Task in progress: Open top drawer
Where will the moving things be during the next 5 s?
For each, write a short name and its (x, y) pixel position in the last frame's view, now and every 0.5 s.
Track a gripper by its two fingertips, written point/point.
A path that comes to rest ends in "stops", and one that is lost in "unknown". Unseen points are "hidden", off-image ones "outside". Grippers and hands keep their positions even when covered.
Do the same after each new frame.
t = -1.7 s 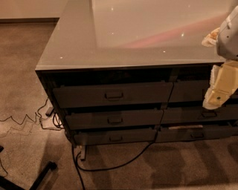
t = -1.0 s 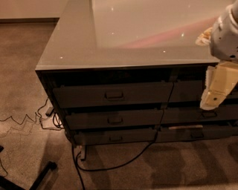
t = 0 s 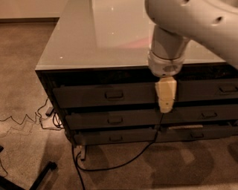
robot gripper: (153, 63)/(165, 111) (150, 62)/(162, 106) (147, 61)/(160, 101) (144, 70)/(163, 107) (140, 75)/(162, 111) (137, 78)/(160, 113) (139, 81)/(158, 117) (139, 84)/(155, 121) (135, 83)/(151, 121) (134, 83)/(148, 121) (137, 85)/(146, 120)

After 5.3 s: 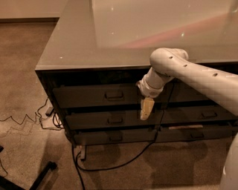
green chip bag: (114, 74) (114, 74) (114, 74) (114, 74) (114, 74) (114, 74) (114, 74) (114, 75) (114, 78) (114, 79) (114, 80)
robot gripper: (137, 84)/(143, 119) (139, 83)/(142, 117) (139, 82)/(141, 116) (139, 82)/(141, 115) (138, 81)/(141, 113) (138, 83)/(140, 111) (138, 88)/(139, 104) (139, 91)/(141, 99) (140, 91)/(141, 96) (140, 92)/(141, 96) (139, 91)/(141, 99)

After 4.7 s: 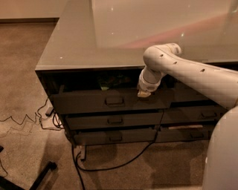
green chip bag: (114, 79) (114, 80) (114, 80) (114, 80) (114, 80) (114, 81) (114, 84) stops
robot gripper: (139, 92)/(141, 96) (139, 91)/(141, 100) (139, 89)/(141, 104) (141, 84)/(144, 113) (142, 86)/(146, 119) (143, 91)/(147, 118) (145, 99)/(148, 111) (145, 100)/(148, 108) (145, 100)/(148, 108) (145, 99)/(148, 111) (146, 95)/(149, 118)

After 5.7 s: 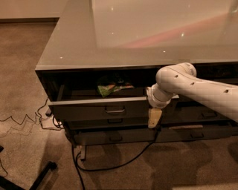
green chip bag: (114, 85) (114, 85) (114, 85) (114, 85) (114, 86) (114, 91) stops
robot gripper: (147, 89)/(151, 127) (146, 89)/(150, 126) (142, 90)/(147, 127) (138, 94)/(144, 126) (138, 99)/(142, 120) (139, 104)/(142, 119) (139, 105)/(142, 118) (139, 105)/(142, 118) (139, 104)/(142, 118) (137, 95)/(145, 125) (135, 93)/(144, 130)

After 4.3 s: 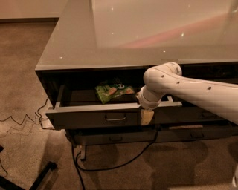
gray drawer with metal handle: (114, 105) (114, 105) (114, 105) (114, 106) (115, 107) (115, 108) (115, 110) (115, 111) (115, 113) stops
green chip bag: (114, 91) (114, 91) (114, 92) (114, 93) (115, 94) (115, 95) (115, 97) (115, 99) (115, 101) (115, 103) (115, 104)
robot gripper: (137, 95)/(145, 124) (136, 93)/(144, 128) (138, 97)/(146, 132) (141, 104)/(148, 135) (145, 111)/(149, 138) (146, 115)/(150, 134) (147, 118)/(150, 131) (148, 121)/(151, 130) (150, 124)/(152, 132) (153, 127)/(156, 134) (161, 128)/(163, 137)

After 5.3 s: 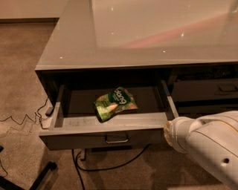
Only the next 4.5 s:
robot gripper: (166, 128)/(168, 138) (165, 127)/(166, 137) (164, 126)/(165, 136) (157, 102)/(160, 138) (155, 87)/(158, 141) (146, 88)/(151, 133) (139, 94)/(143, 119) (141, 100)/(143, 109) (143, 99)/(144, 105) (149, 88)/(150, 93)

